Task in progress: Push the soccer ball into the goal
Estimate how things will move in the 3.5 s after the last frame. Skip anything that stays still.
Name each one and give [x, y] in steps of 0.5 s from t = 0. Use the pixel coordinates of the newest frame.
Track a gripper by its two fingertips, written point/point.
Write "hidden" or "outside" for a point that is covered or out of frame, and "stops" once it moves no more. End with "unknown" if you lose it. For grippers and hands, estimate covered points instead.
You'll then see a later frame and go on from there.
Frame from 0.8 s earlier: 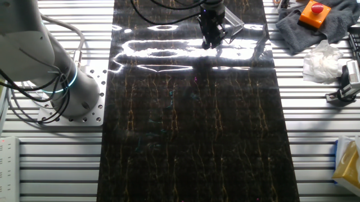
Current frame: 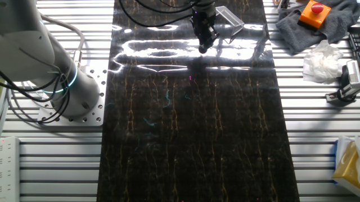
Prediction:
gripper: [203, 45]/[206, 48] [208, 42]/[211, 45] [212, 39]/[215, 42] [206, 45]/[209, 48] [204, 49]/[208, 52] [210, 43]/[213, 46] [214, 39]/[217, 42] [215, 40]/[218, 43]

